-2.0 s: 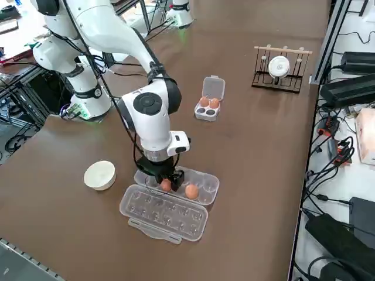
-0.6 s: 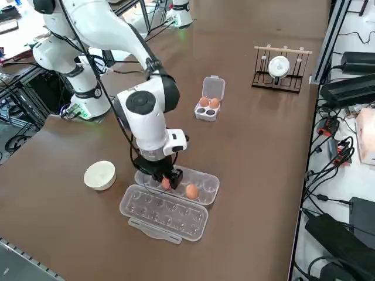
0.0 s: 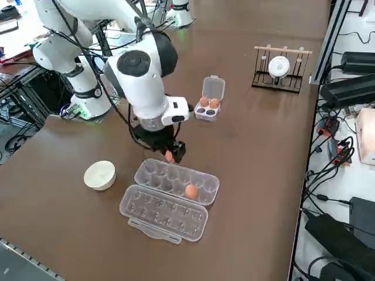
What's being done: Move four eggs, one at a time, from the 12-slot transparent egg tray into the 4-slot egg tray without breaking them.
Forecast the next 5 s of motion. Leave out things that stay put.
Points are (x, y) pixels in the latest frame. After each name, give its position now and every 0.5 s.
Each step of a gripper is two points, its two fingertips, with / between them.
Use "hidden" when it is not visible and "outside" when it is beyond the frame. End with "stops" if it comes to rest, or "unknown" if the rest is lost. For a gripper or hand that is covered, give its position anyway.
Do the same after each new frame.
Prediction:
pinkish-brown egg: (170, 156) (185, 126) (193, 106) (193, 97) (194, 96) (195, 98) (196, 100) (197, 102) (198, 104) (199, 105) (200, 106)
gripper: (177, 161)/(166, 154) (189, 130)/(181, 121) (198, 109)/(192, 99) (196, 102)/(192, 93) (195, 100)/(193, 92) (196, 102)/(195, 94) (198, 106)/(196, 98) (198, 108)/(197, 100) (199, 109)/(197, 101) (200, 110)/(198, 102) (202, 110)/(200, 102)

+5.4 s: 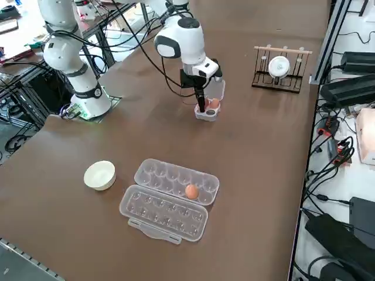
gripper: (202, 111)/(200, 103) (203, 111)/(200, 101) (203, 111)/(200, 98) (199, 122)/(194, 107) (195, 136)/(186, 121) (193, 151)/(178, 137) (196, 162)/(176, 151) (196, 180)/(174, 170) (199, 187)/(177, 178) (205, 187)/(182, 179) (203, 191)/(181, 183)

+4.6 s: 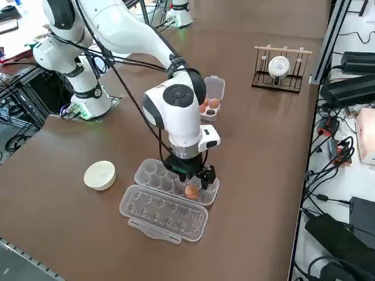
light brown egg: (192, 191) (192, 191) (192, 191) (192, 192) (192, 192) (192, 192) (193, 168) (193, 144) (197, 126) (203, 114) (209, 104)
gripper: (205, 188)/(183, 180) (203, 192)/(181, 184) (204, 196)/(183, 189) (199, 197)/(183, 191) (198, 197)/(184, 192) (199, 195)/(185, 190) (201, 180)/(186, 175) (198, 155)/(186, 147) (201, 124)/(193, 114) (205, 113)/(200, 102) (210, 109)/(206, 100)

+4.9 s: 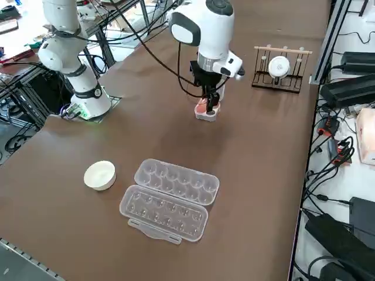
gripper: (209, 110)/(205, 100) (212, 108)/(210, 99) (213, 106)/(213, 98) (212, 107)/(212, 98) (210, 108)/(210, 99) (209, 108)/(209, 100) (209, 108)/(209, 99) (209, 109)/(209, 97) (209, 110)/(209, 95) (214, 113)/(214, 98) (218, 106)/(219, 90)

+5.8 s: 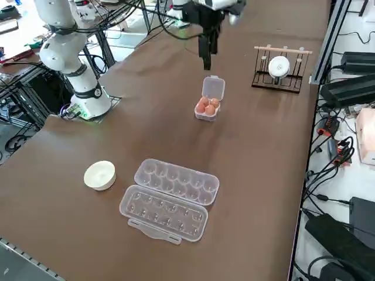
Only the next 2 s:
gripper: (207, 69)/(214, 54) (190, 33)/(199, 20) (190, 29)/(199, 16) (189, 31)/(199, 17) (182, 29)/(193, 14)

